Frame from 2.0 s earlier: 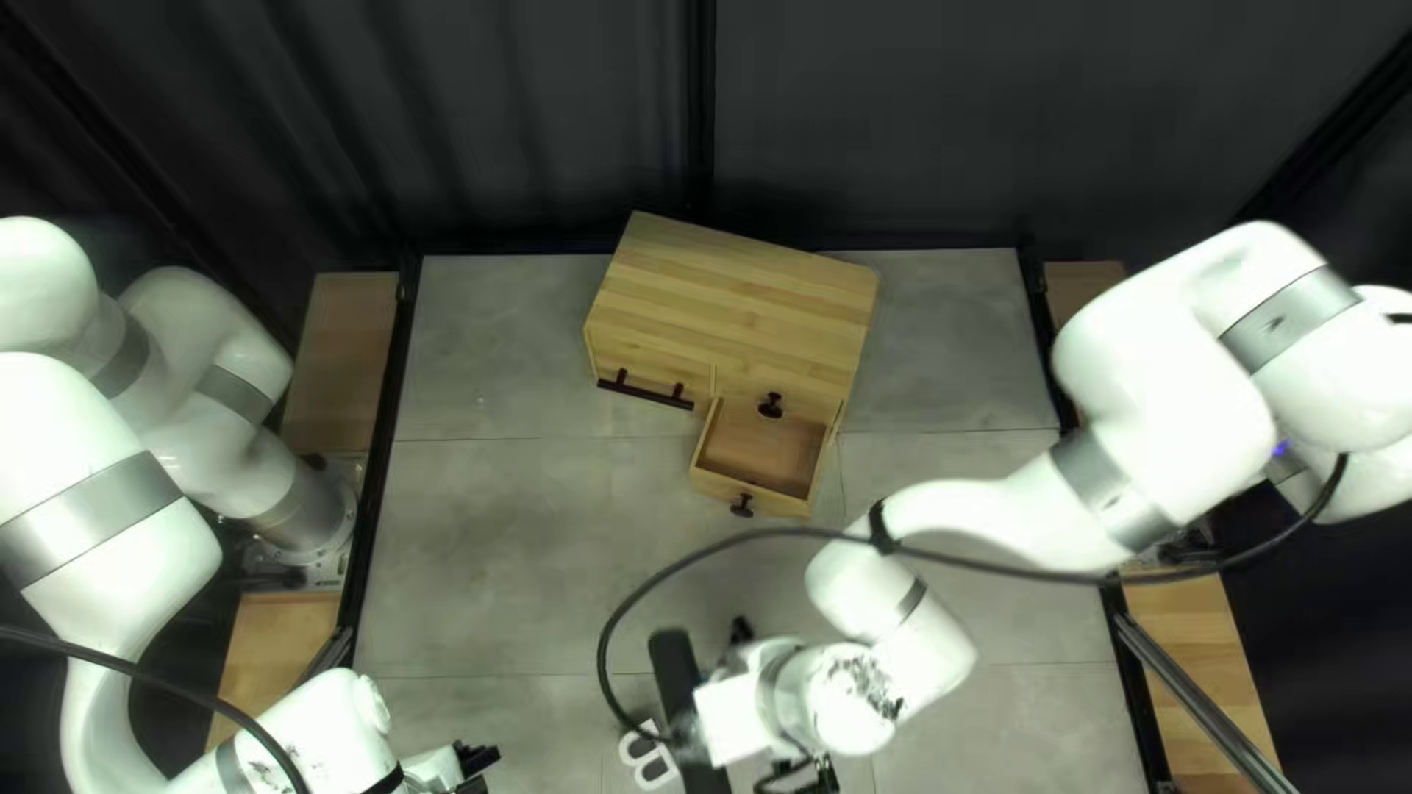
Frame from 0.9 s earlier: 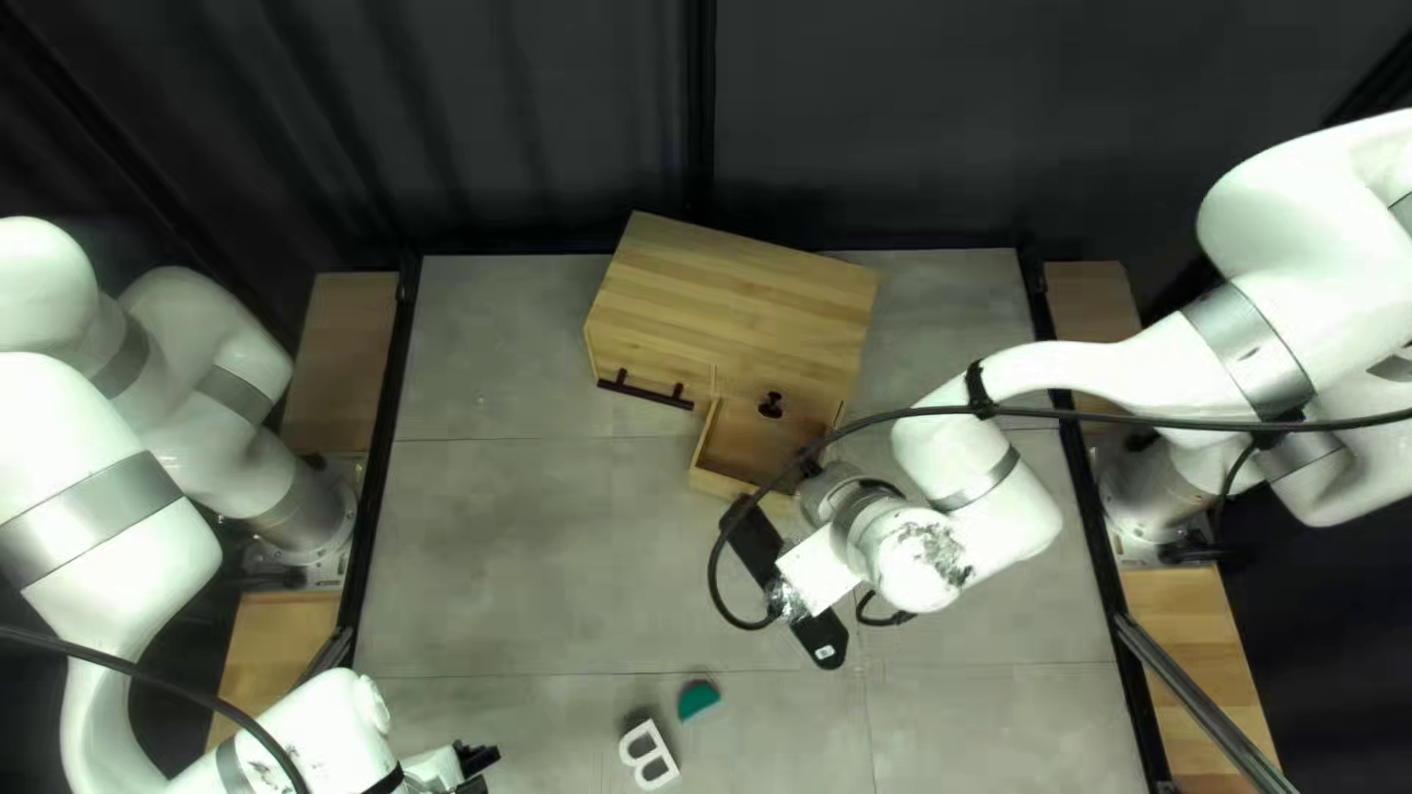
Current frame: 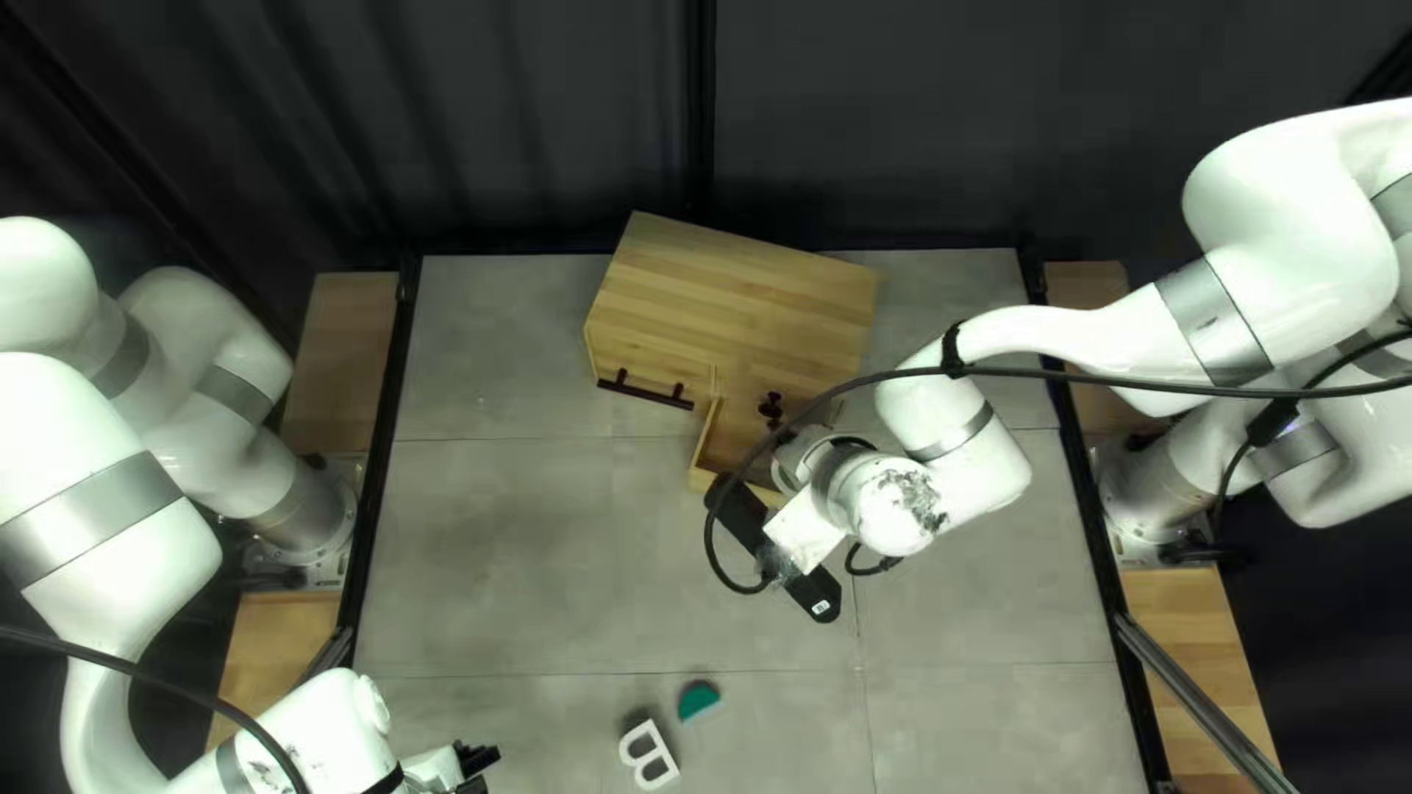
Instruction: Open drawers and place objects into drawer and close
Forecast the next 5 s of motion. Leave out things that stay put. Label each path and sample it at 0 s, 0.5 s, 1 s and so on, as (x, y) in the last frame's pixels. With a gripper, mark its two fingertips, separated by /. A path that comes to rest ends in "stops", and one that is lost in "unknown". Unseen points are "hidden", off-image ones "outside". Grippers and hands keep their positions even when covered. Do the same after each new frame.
right gripper: (768, 439)/(792, 463) (766, 437)/(790, 461) (755, 430)/(803, 472) (745, 522)/(806, 576) (728, 567)/(774, 637) (706, 596)/(733, 678) (701, 613)/(732, 692) (693, 639)/(719, 715) (691, 668)/(710, 720) (700, 660)/(715, 698) (731, 577)/(747, 616)

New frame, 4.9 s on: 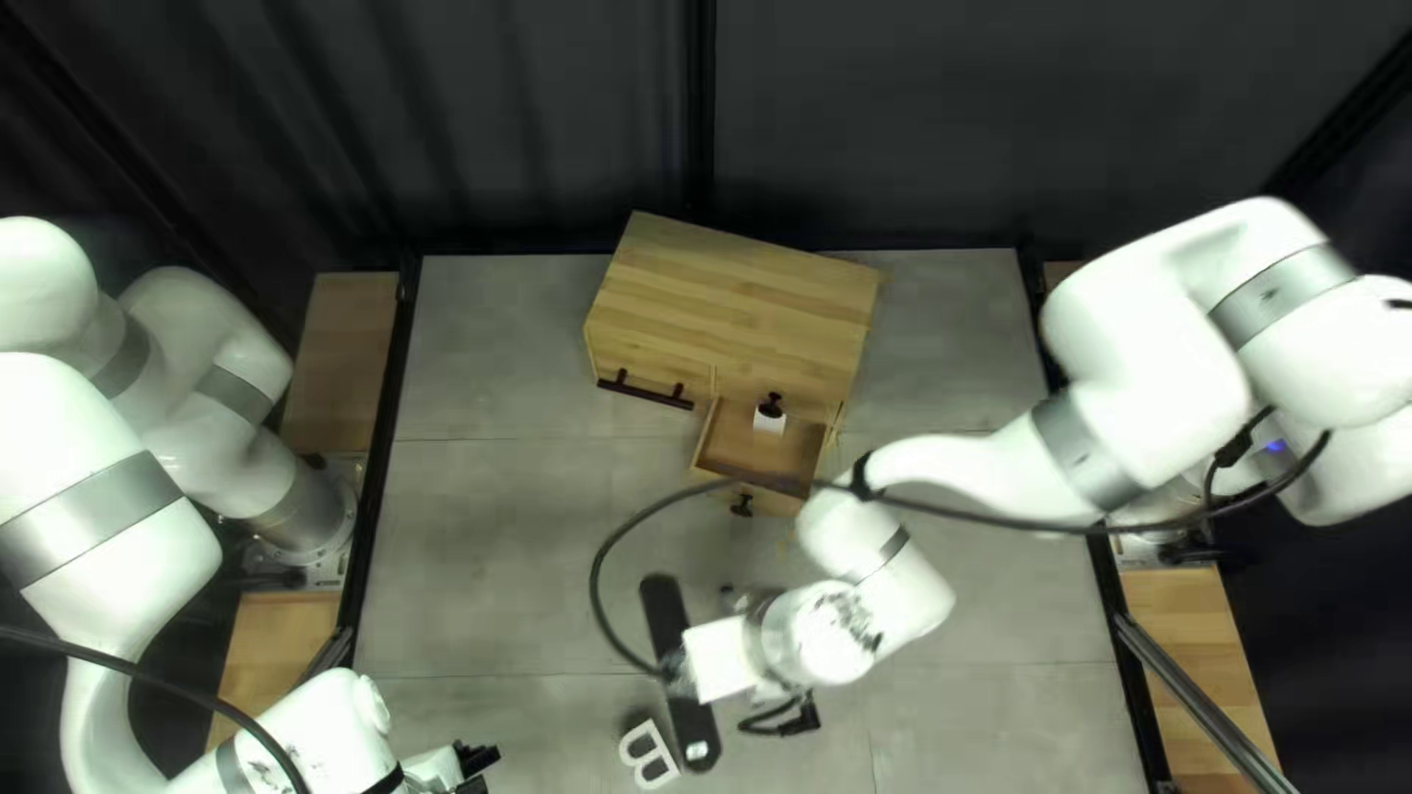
right gripper: (724, 607)/(739, 646) (752, 489)/(772, 524) (757, 467)/(778, 500) (762, 445)/(784, 476) (770, 461)/(794, 503) (781, 498)/(807, 560) (784, 539)/(812, 614) (760, 591)/(793, 664) (735, 642)/(774, 713) (718, 679)/(764, 748) (705, 693)/(755, 761)

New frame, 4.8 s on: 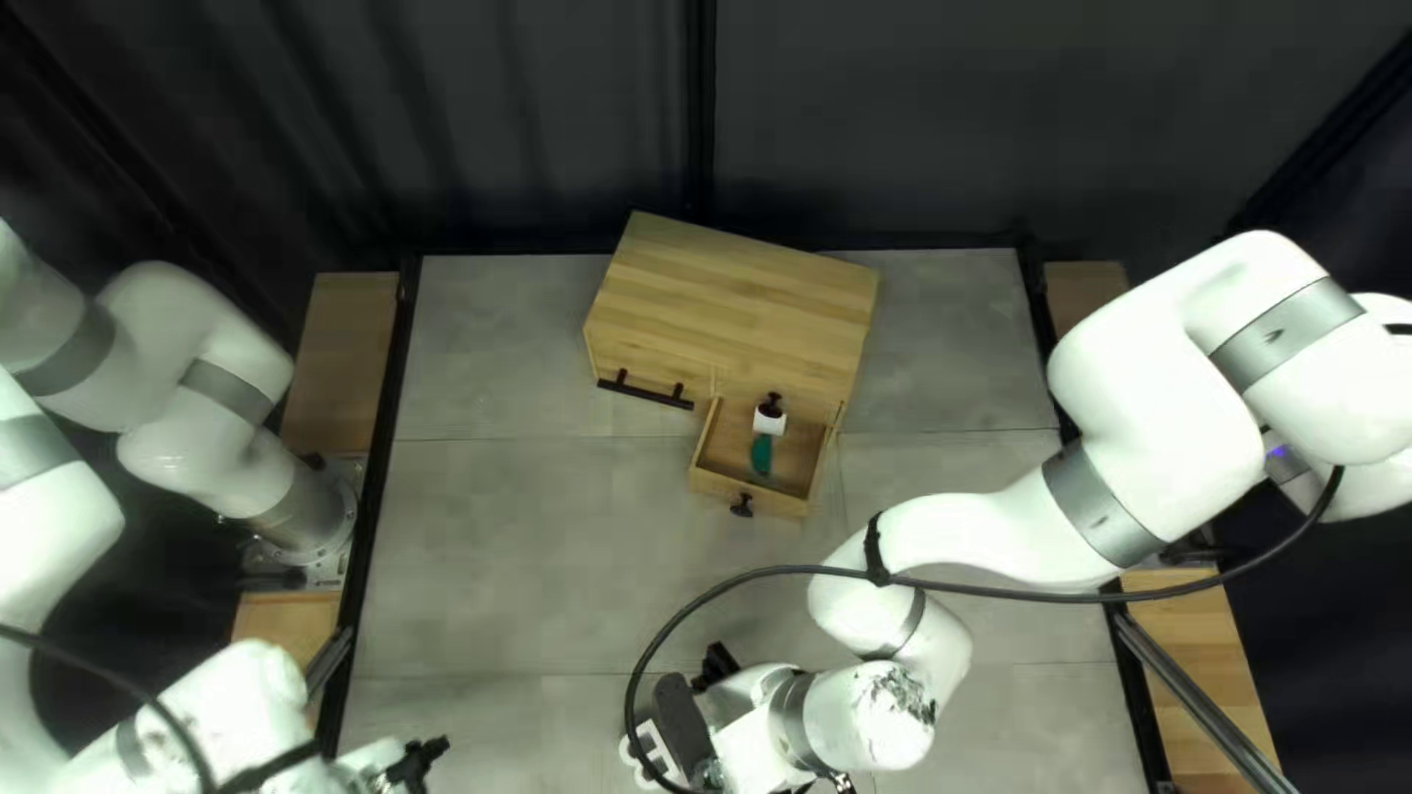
right gripper: (715, 688)/(766, 757) (695, 699)/(744, 766) (674, 710)/(723, 775) (656, 720)/(702, 777) (638, 729)/(680, 773) (652, 678)/(691, 717) (686, 587)/(724, 625) (709, 508)/(747, 544) (712, 448)/(751, 482) (717, 430)/(762, 465) (724, 441)/(779, 480)

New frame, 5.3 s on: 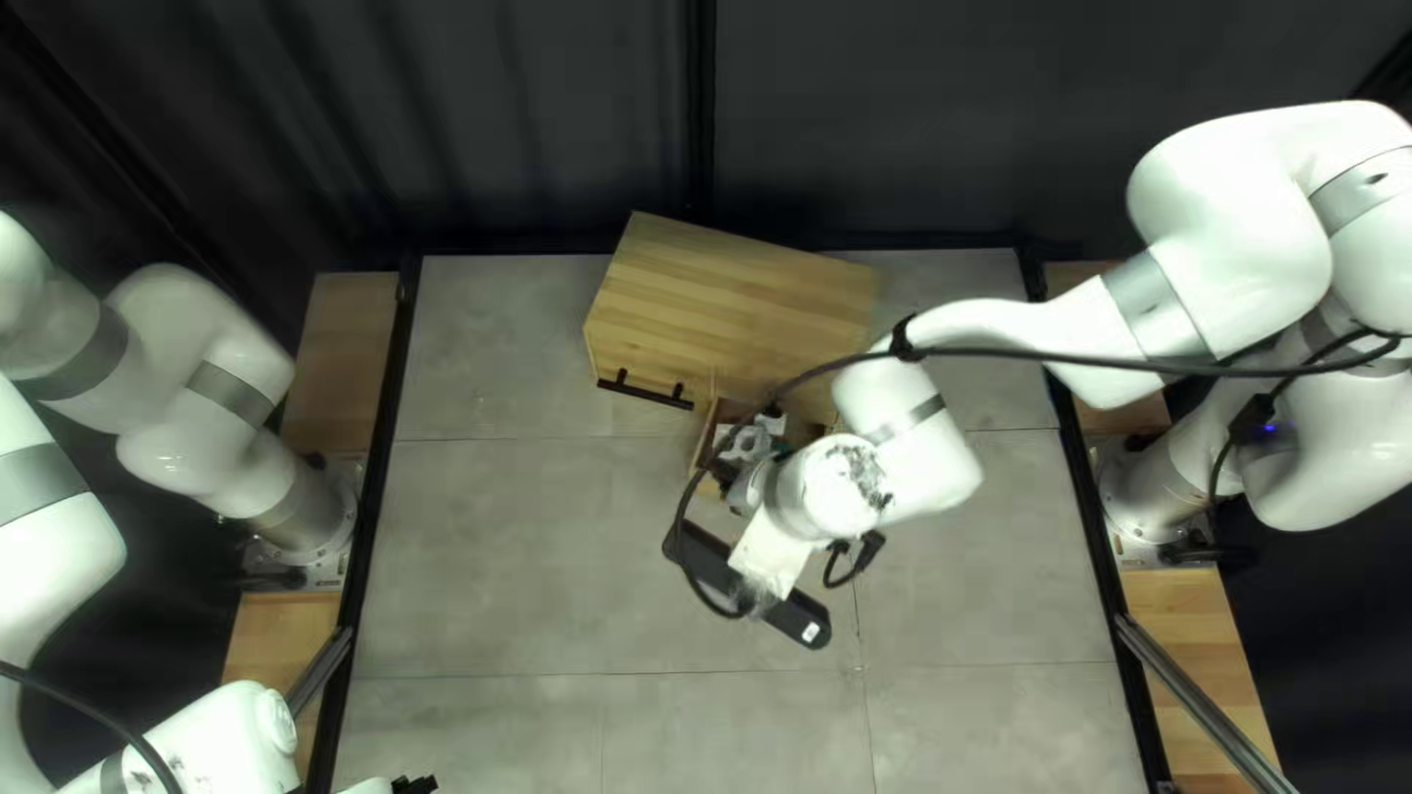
right gripper: (728, 448)/(790, 490) (727, 467)/(791, 505) (725, 487)/(793, 520) (724, 507)/(794, 535) (710, 510)/(783, 534) (703, 514)/(774, 537) (703, 512)/(774, 534) (708, 506)/(778, 527) (712, 503)/(782, 523) stops

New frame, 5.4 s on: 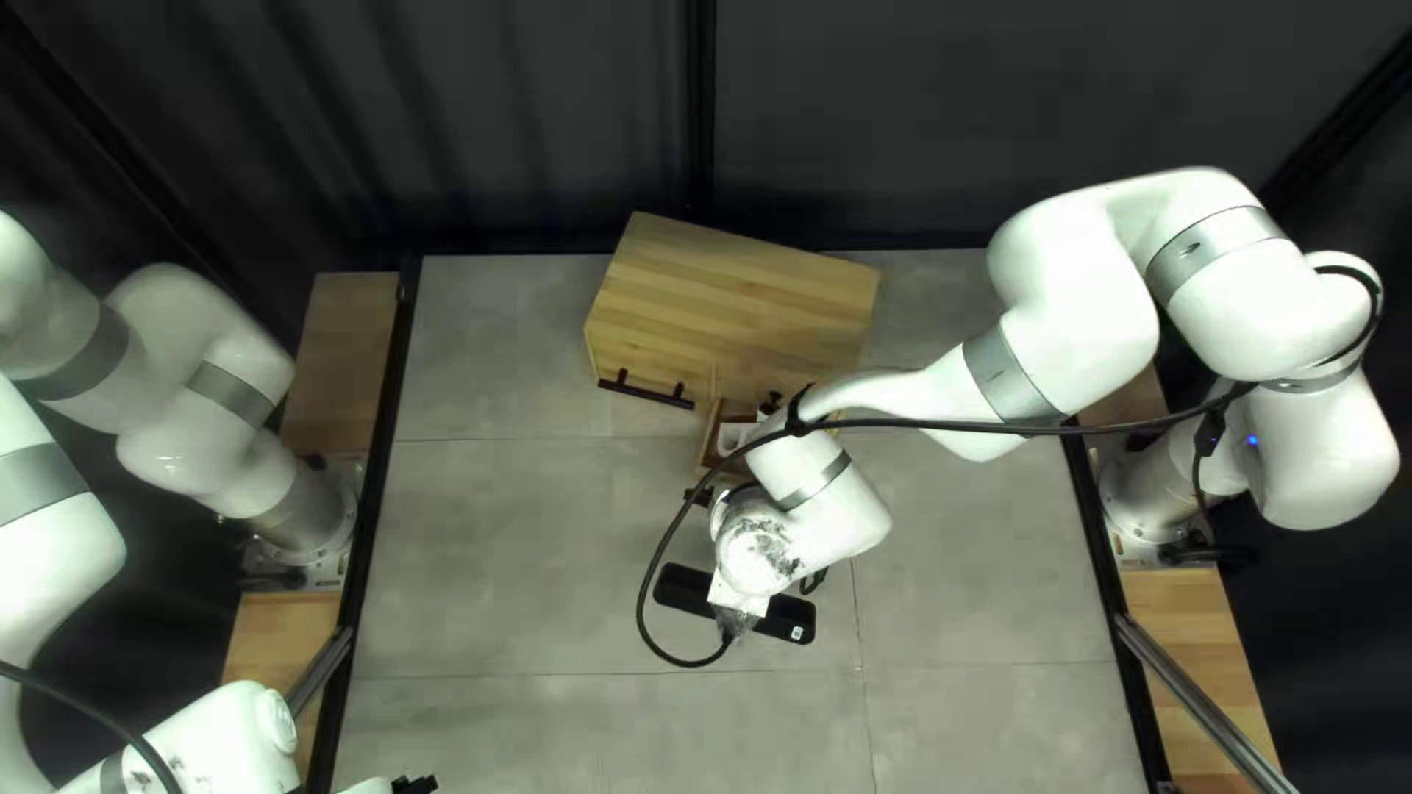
wooden drawer with black knob: (763, 450) (765, 441) (767, 432) (770, 421) (773, 408) stops
right gripper: (719, 490)/(790, 510) (721, 480)/(791, 499) (723, 471)/(792, 489) (725, 458)/(793, 477) (727, 443)/(796, 462) (728, 437)/(797, 457) stops

